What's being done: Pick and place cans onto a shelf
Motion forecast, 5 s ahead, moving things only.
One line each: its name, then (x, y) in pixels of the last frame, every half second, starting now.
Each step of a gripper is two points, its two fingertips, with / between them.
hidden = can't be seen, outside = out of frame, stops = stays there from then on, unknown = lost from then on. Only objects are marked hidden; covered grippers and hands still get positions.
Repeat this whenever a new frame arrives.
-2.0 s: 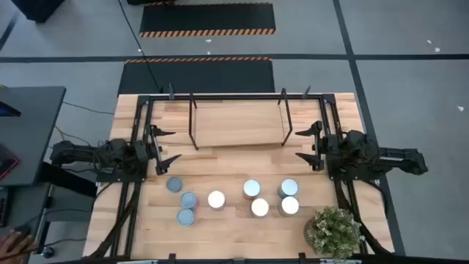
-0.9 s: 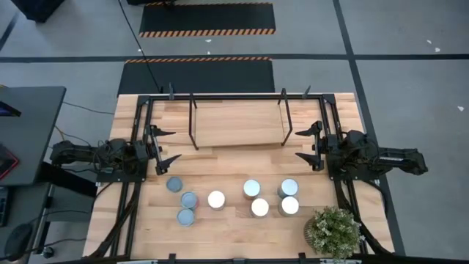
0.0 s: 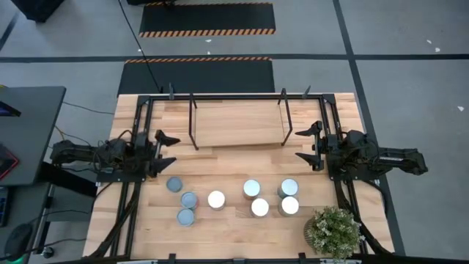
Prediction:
robot's left gripper: (180, 141)/(176, 158) (180, 139)/(176, 154) (178, 132)/(176, 145) (186, 143)/(182, 160) (203, 160)/(199, 179) (213, 167)/(215, 186) (216, 176)/(219, 194) (203, 189)/(207, 207) (204, 191)/(209, 209) (210, 193)/(214, 210) (214, 193)/(220, 209)
robot's right gripper: (295, 152)/(295, 133) (297, 150)/(297, 131) (302, 140)/(302, 122) (301, 140)/(300, 123) (296, 145)/(295, 127) (284, 148)/(286, 129) (281, 155)/(282, 135) (280, 159)/(280, 139) stops

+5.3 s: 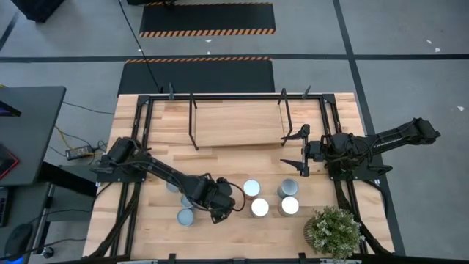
orange-labelled can: (224, 193) (241, 164) (250, 125) (252, 126) (254, 127) (257, 125) (258, 122) (260, 120) (264, 117) (267, 114) (270, 112)
robot's left gripper: (215, 192)/(221, 206) (230, 159)/(235, 174) (244, 118)/(248, 131) (254, 117)/(254, 130) (254, 121)/(252, 138) (260, 111)/(257, 128) (257, 106)/(254, 124) (258, 105)/(255, 123) (257, 99)/(257, 116) (265, 103)/(264, 121) (264, 102)/(264, 120)

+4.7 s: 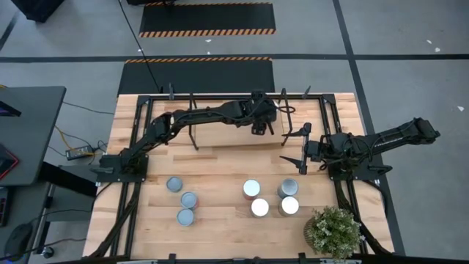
robot's left gripper: (264, 100)/(265, 117) (267, 99)/(269, 117) (265, 97)/(270, 114) (261, 96)/(264, 113) (256, 89)/(261, 105) (254, 100)/(257, 119) (248, 132)/(249, 152) (241, 148)/(241, 167) (235, 152)/(233, 168) (224, 150)/(222, 161) (214, 152)/(214, 162)
robot's right gripper: (279, 156)/(281, 135) (279, 155)/(282, 134) (279, 153)/(282, 132) (279, 153)/(282, 132) (279, 153)/(282, 132) (278, 161)/(279, 140) (269, 165)/(269, 145) (263, 168)/(264, 148) (265, 163)/(267, 143) (268, 158)/(271, 138) (260, 171)/(261, 151)

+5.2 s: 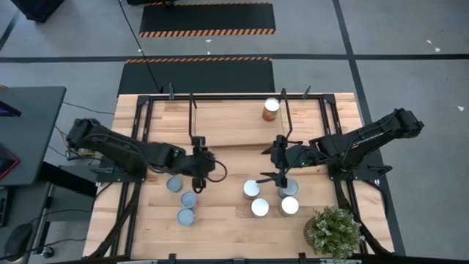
pale-labelled can with grey lid: (186, 217) (186, 217) (186, 217) (186, 217) (186, 217) (186, 217) (186, 217) (186, 217) (189, 218) (199, 216) (214, 213)
pink-labelled can with grey lid: (190, 200) (190, 200) (190, 200) (190, 200) (190, 200) (190, 200) (190, 200) (190, 200) (190, 200) (195, 198) (204, 195)
dark-labelled can with silver lid: (288, 188) (288, 188) (288, 188) (288, 188) (282, 189) (274, 190) stops
robot's left gripper: (214, 155)/(214, 164) (213, 162)/(213, 171) (212, 164)/(212, 173) (212, 163)/(212, 172) (212, 163)/(212, 172) (212, 163)/(212, 172) (196, 177)/(196, 187) (172, 204)/(173, 212) (175, 219)/(177, 226) (194, 218)/(196, 224) (206, 212)/(207, 218)
robot's right gripper: (260, 174)/(261, 154) (267, 180)/(269, 160) (281, 183)/(285, 165) (307, 178)/(309, 159) (295, 188)/(297, 170) (287, 189)/(288, 171) (286, 179)/(288, 160) (287, 179)/(288, 160) (287, 177)/(287, 157) (285, 178)/(284, 159) (282, 182)/(281, 162)

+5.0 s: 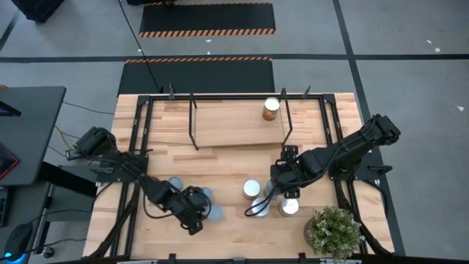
pale-labelled can with grey lid: (214, 213) (220, 210) (221, 210) (232, 208) (232, 208) (234, 208) (234, 208) (240, 193) (252, 160) (262, 133) (265, 128)
pink-labelled can with grey lid: (204, 195) (208, 192) (210, 191) (218, 188) stops
robot's left gripper: (206, 212)/(207, 218) (210, 207)/(212, 214) (214, 209)/(215, 216) (223, 205)/(224, 212) (224, 207)/(225, 214) (222, 211)/(222, 218) stops
robot's right gripper: (282, 182)/(281, 162) (277, 184)/(277, 164) (260, 199)/(257, 177) (248, 216)/(243, 195) (234, 224)/(228, 204) (231, 219)/(227, 199) (234, 217)/(230, 200) (235, 212)/(231, 195) (256, 160)/(256, 144) (257, 136)/(260, 123) (261, 134)/(267, 118)

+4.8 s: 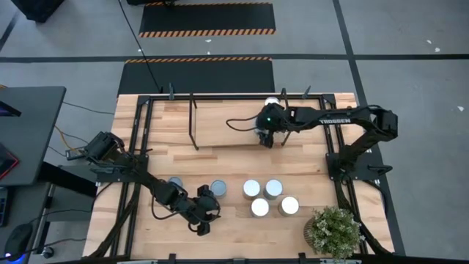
robot's left gripper: (220, 210)/(220, 217) (220, 210)/(220, 217) (221, 208)/(222, 215) (221, 209)/(221, 216) (221, 209)/(221, 216) (221, 210)/(221, 217) (222, 231)/(219, 238) (222, 218)/(220, 225) (216, 196)/(216, 205) (206, 186)/(208, 200) (207, 187)/(208, 202)
robot's right gripper: (258, 134)/(263, 119) (264, 132)/(271, 115) (252, 127)/(259, 110) (252, 124)/(257, 108) (262, 124)/(266, 108) (255, 126)/(260, 110) (244, 157)/(245, 138) (250, 177)/(250, 157) (252, 194)/(251, 174) (257, 200)/(256, 180) (264, 199)/(262, 179)

